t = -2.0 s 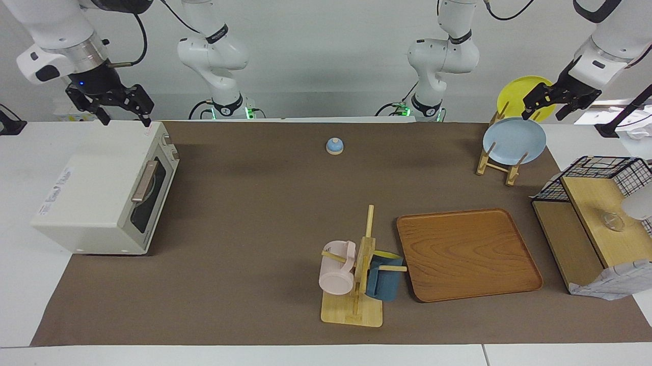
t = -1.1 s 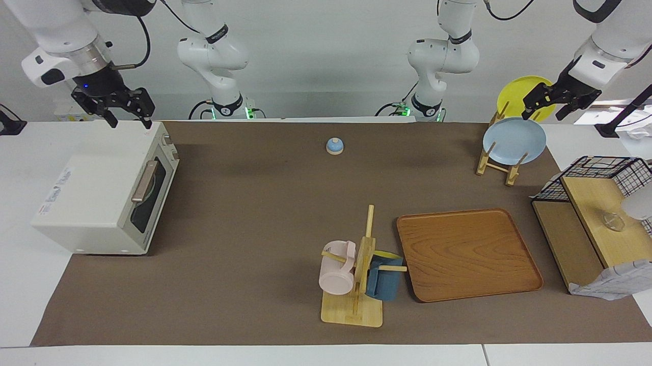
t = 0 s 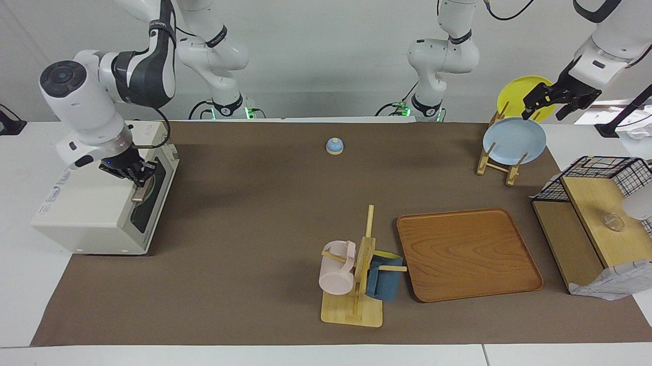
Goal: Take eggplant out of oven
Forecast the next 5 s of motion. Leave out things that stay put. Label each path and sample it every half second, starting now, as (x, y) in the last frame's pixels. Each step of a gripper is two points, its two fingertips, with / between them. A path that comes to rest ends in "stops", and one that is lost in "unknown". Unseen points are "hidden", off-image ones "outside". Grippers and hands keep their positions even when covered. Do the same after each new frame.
toaster oven door: (152, 192) (152, 192) (163, 195) (177, 204) (182, 208) stops
light green plate: hidden hidden (133, 187) (138, 189) (144, 189) (154, 190) (156, 191) (155, 192) (154, 196) (176, 195) (248, 179)
purple eggplant: hidden hidden hidden (141, 184) (144, 184) (152, 186) (154, 188) (153, 190) (151, 192) (171, 189) (239, 177)
robot's right gripper: (141, 184)/(141, 184) (143, 188)/(143, 188) (175, 198)/(175, 198) (203, 215)/(203, 215) (211, 221)/(212, 221) (219, 209)/(230, 210) (182, 186)/(198, 189) (170, 191)/(186, 192) (178, 191)/(183, 192) (206, 186)/(207, 186) (284, 178)/(284, 178)

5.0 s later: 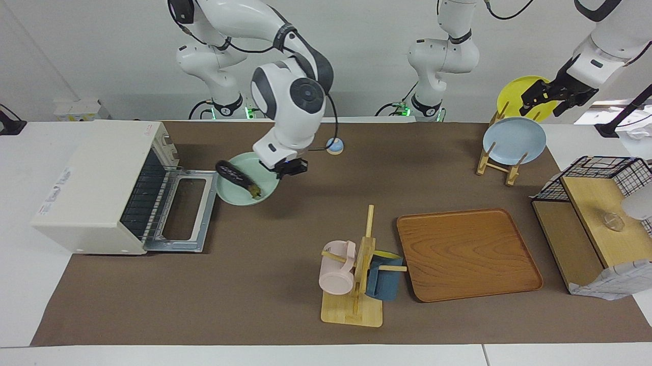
toaster oven door: (184, 209) (184, 209) (184, 209) (184, 209) (184, 209) (184, 209) (184, 209) (180, 206) (161, 195) (152, 192) (152, 192)
light green plate: (247, 179) (328, 194) (341, 205) stops
purple eggplant: (237, 177) (322, 190) (337, 201) (343, 202) (343, 202) (354, 204) (400, 214) (464, 244) (479, 256) stops
robot's left gripper: (524, 112)/(555, 113) (535, 108)/(566, 106) (526, 123)/(555, 118) (426, 169)/(453, 163) (342, 198)/(367, 192) (334, 207)/(349, 203) (375, 208)/(383, 204) (468, 243)/(477, 241) (466, 257)/(486, 252) (489, 187)/(519, 180) (510, 135)/(544, 134)
robot's right gripper: (281, 178)/(282, 178) (356, 195)/(356, 195) (361, 198)/(376, 201) (282, 196)/(296, 198) (248, 211)/(248, 211) (229, 213)/(229, 213) (218, 212)/(218, 212) (211, 209)/(212, 209) (161, 192)/(163, 191) (149, 175)/(173, 174) (133, 122)/(172, 121)

